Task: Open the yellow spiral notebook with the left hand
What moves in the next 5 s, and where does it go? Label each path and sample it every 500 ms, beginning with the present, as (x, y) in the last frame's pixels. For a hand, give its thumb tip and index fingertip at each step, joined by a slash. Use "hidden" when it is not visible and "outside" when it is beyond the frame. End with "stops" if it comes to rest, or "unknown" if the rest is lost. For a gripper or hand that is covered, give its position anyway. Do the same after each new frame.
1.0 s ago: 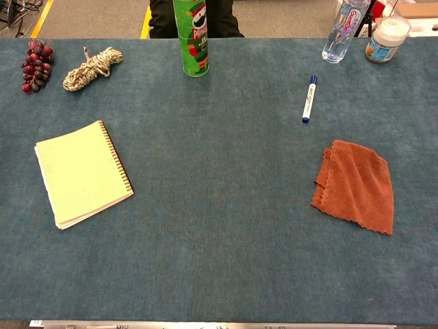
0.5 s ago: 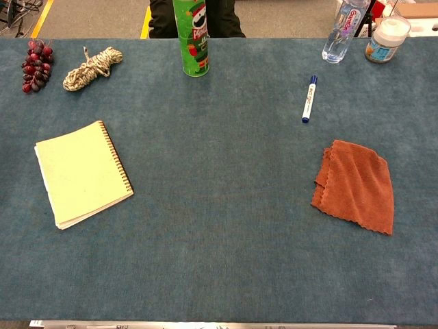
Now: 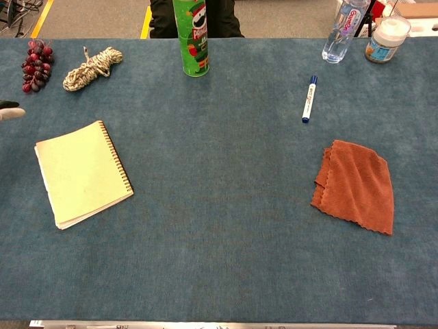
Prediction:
yellow spiral notebook: (83, 174) (83, 174) (102, 168) (111, 165) (123, 162) (119, 164) (91, 185) (122, 182) (135, 177) (89, 186) (83, 197)
left five-fingered robot hand: (0, 161)/(25, 112) (38, 182)/(73, 136) (65, 179)/(98, 132) (77, 177)/(106, 140) (90, 170)/(98, 165) (84, 164)/(92, 161) (60, 163)/(67, 161) (99, 155)/(105, 154) (114, 146)/(121, 146) (66, 147)/(73, 147) (89, 155)/(95, 155)

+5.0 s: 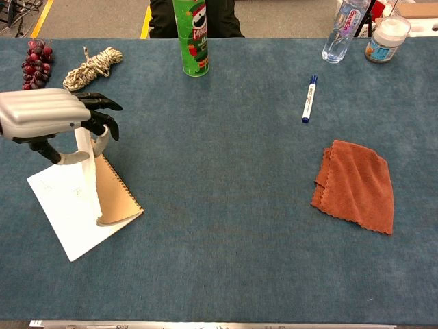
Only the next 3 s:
yellow spiral notebook: (83, 197) (96, 182) (110, 183) (119, 191) (123, 194) stops
left five-fingered robot hand: (89, 155)/(95, 155) (133, 143)/(141, 146) (157, 144)/(164, 146) (168, 150)/(185, 134) (138, 134)/(165, 88) (92, 112)/(111, 59) outside

